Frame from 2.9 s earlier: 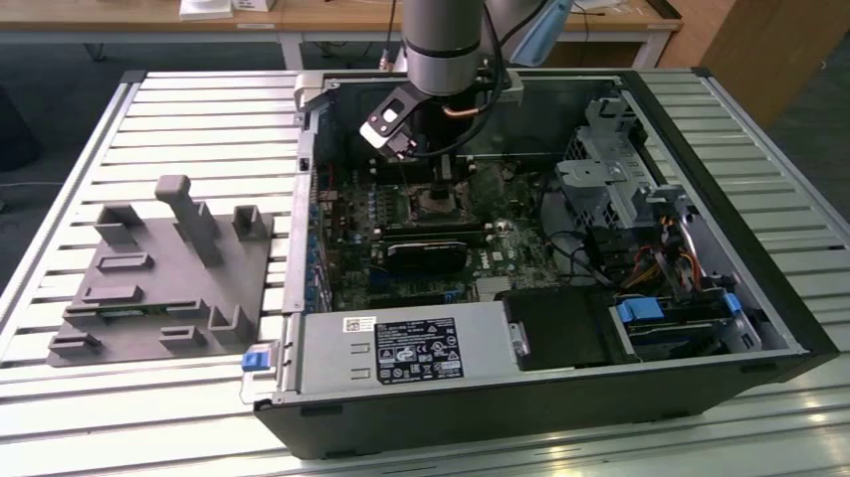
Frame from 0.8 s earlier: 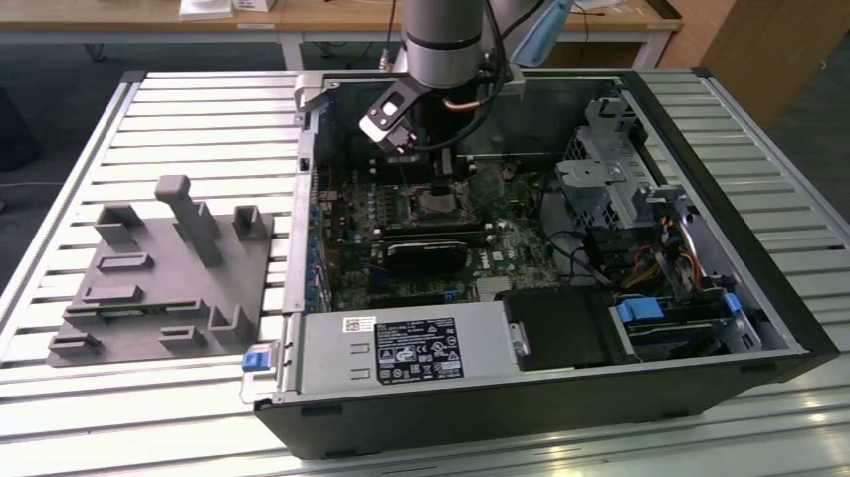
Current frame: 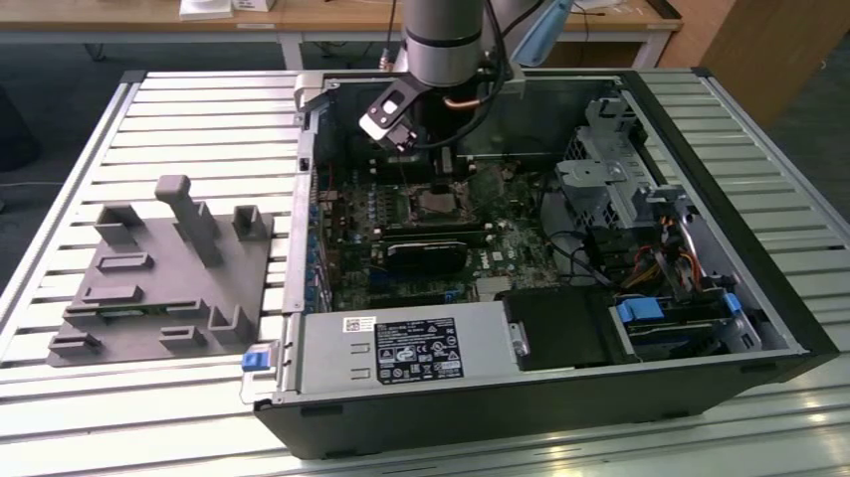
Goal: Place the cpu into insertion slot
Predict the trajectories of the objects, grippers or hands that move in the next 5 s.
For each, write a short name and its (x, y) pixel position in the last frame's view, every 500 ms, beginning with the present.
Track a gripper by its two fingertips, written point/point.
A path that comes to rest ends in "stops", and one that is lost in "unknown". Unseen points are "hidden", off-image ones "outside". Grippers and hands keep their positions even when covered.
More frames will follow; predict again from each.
gripper: (440, 199)/(440, 199) (440, 199)/(440, 198) (440, 198)/(440, 197) (440, 196)/(440, 196) (441, 195)/(441, 195) (441, 193)/(441, 193) (441, 191)/(441, 191) (441, 189)/(441, 188) (441, 187)/(441, 186) stops

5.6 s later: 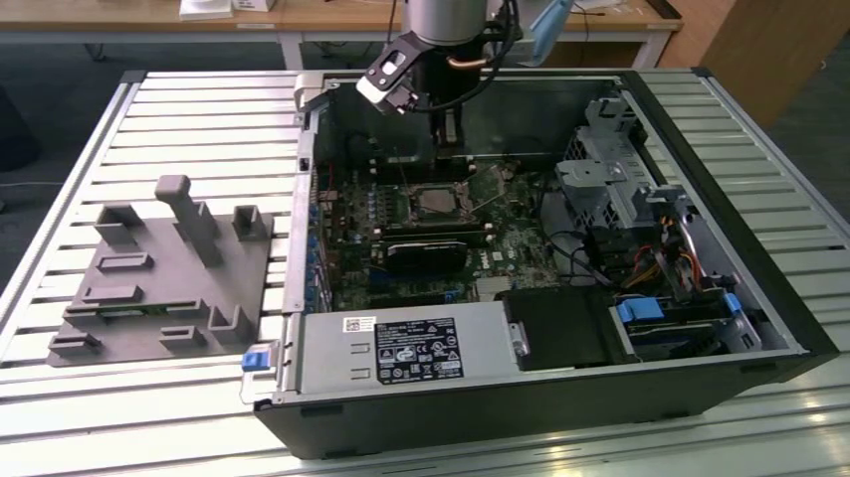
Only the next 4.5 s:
gripper: (442, 177)/(442, 177) (443, 177)/(443, 177) (444, 181)/(444, 181) (452, 181)/(452, 180) (455, 181)/(455, 180) (460, 180)/(460, 180) (463, 180)/(463, 180) (467, 180)/(467, 180) (470, 180)/(470, 179) (475, 179)/(475, 179)

